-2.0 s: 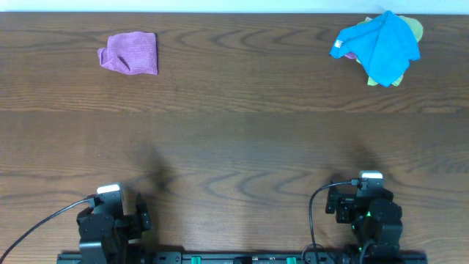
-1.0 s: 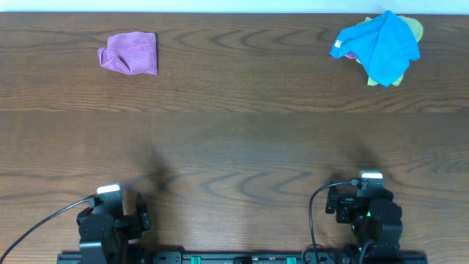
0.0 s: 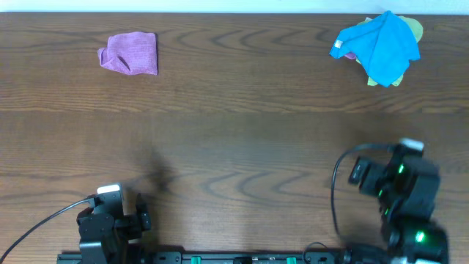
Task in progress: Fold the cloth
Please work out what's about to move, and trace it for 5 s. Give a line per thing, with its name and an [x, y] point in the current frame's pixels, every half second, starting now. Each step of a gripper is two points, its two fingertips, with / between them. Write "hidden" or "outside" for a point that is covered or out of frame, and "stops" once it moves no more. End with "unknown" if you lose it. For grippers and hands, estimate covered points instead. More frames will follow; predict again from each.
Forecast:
blue cloth: [380, 46] [380, 46] [380, 46] [380, 46] [379, 46] [377, 46] [371, 49] [354, 75] [273, 103] [229, 130] [237, 118]
robot's right gripper: [359, 156]/[400, 168] [381, 77]/[422, 89] [386, 37]/[424, 48] [377, 47]/[409, 57] [371, 48]/[400, 57] [379, 53]/[385, 56] [383, 45]/[383, 45] [367, 53]/[367, 53] [276, 85]/[276, 85] [237, 109]/[237, 109] [277, 74]/[313, 64]

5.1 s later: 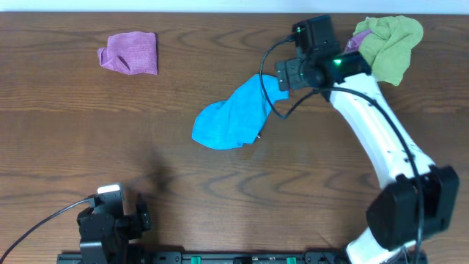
blue cloth: [239, 116] [239, 116] [239, 116] [239, 116] [239, 116] [239, 116] [256, 132] [264, 137] stops
robot's left gripper: [99, 202]/[139, 195] [99, 202]/[139, 195] [99, 202]/[139, 195] [99, 202]/[139, 195] [99, 202]/[139, 195] [99, 202]/[139, 195] [99, 202]/[139, 195] [99, 202]/[139, 195] [99, 202]/[139, 195] [99, 201]/[139, 195] [111, 188]/[150, 185]
robot's right gripper: [281, 74]/[318, 66] [246, 117]/[277, 109] [245, 137]/[264, 136] [240, 135]/[258, 135] [240, 137]/[258, 137] [256, 135]/[256, 135] [285, 148]/[286, 148] [300, 152]/[337, 147] [302, 159]/[339, 155] [299, 168]/[337, 167] [300, 169]/[331, 169]

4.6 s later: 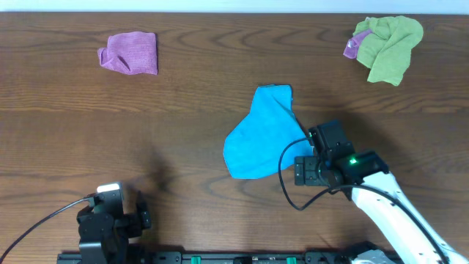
blue cloth: [265, 137] [265, 137] [265, 136] [266, 133] [267, 131] [273, 131] [283, 132] [291, 135] stops
robot's left gripper: [99, 199]/[139, 193] [120, 183]/[158, 182] [136, 170]/[169, 173] [136, 168]/[169, 171] [136, 168]/[169, 171] [136, 168]/[169, 171] [138, 172]/[169, 173] [152, 190]/[173, 175] [181, 174]/[192, 151] [225, 175]/[239, 154] [251, 182]/[265, 161]
robot's right gripper: [299, 171]/[334, 171] [301, 166]/[331, 165] [302, 160]/[328, 157] [308, 147]/[317, 146] [303, 140]/[318, 138] [310, 139]/[310, 139] [328, 136]/[328, 136] [337, 136]/[337, 136] [341, 137]/[341, 137] stops

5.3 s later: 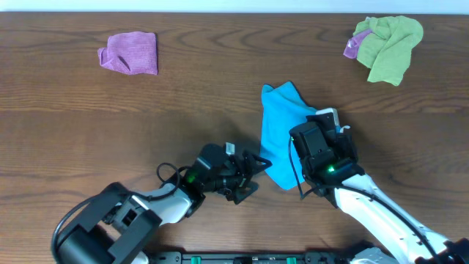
blue cloth: [292, 135] [292, 135] [292, 135] [292, 135] [286, 125] [273, 113] [253, 88] [242, 68] [242, 55] [249, 70] [246, 95]
robot's left gripper: [258, 186]/[271, 164] [270, 182]/[287, 161] [275, 185]/[295, 164] [279, 176]/[283, 173] [260, 150]/[260, 149] [234, 117]/[234, 116] [221, 69]/[221, 68] [209, 41]/[209, 41] [207, 38]/[207, 38] [215, 62]/[215, 62] [215, 105]/[216, 105]
robot's right gripper: [342, 136]/[342, 136] [342, 136]/[342, 136] [342, 136]/[342, 136] [342, 136]/[342, 136] [335, 137]/[335, 137] [325, 139]/[325, 139] [310, 95]/[310, 95] [307, 50]/[307, 50] [311, 28]/[311, 28] [308, 60]/[308, 60] [310, 95]/[310, 95]

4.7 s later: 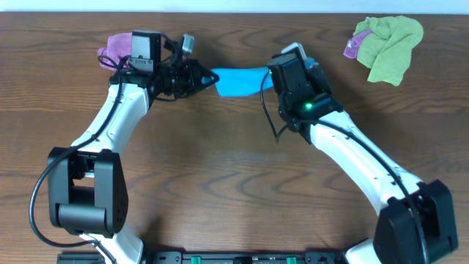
blue cloth: [253, 80] [241, 108] [241, 120] [245, 129] [248, 133] [248, 133] [248, 133] [249, 133] [249, 134] [250, 136] [250, 140]
robot's left gripper: [217, 80]/[218, 80] [213, 122]/[214, 122] [205, 146]/[212, 144] [183, 155]/[206, 144] [179, 157]/[195, 145] [190, 172]/[201, 161] [200, 163]/[215, 151] [212, 162]/[230, 148] [223, 168]/[240, 153] [231, 176]/[245, 158] [224, 193]/[241, 173]
robot's right gripper: [313, 77]/[313, 77] [303, 108]/[303, 108] [300, 133]/[305, 130] [289, 148]/[316, 136] [300, 154]/[328, 153] [292, 155]/[318, 154] [291, 152]/[317, 151] [292, 150]/[318, 149] [292, 149]/[317, 148] [292, 149]/[317, 148] [299, 150]/[324, 149]

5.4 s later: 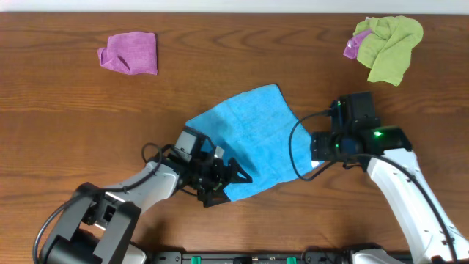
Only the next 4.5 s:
blue cloth: [252, 141] [254, 140] [252, 139] [250, 139] [250, 139] [249, 139] [249, 139] [254, 143] [260, 148] [261, 143]
robot's left gripper: [232, 198]/[252, 181] [239, 190]/[244, 186] [235, 185]/[236, 185] [221, 181]/[221, 180] [222, 181]/[222, 181] [223, 181]/[223, 181] [223, 181]/[223, 181] [219, 175]/[219, 174] [220, 174]/[221, 173] [220, 156]/[220, 156]
robot's right gripper: [312, 147]/[339, 148] [317, 146]/[343, 147] [311, 158]/[335, 159] [308, 159]/[331, 161] [305, 165]/[327, 167] [300, 159]/[319, 162] [306, 158]/[307, 158] [314, 175]/[314, 175] [323, 184]/[323, 184] [322, 150]/[322, 150]

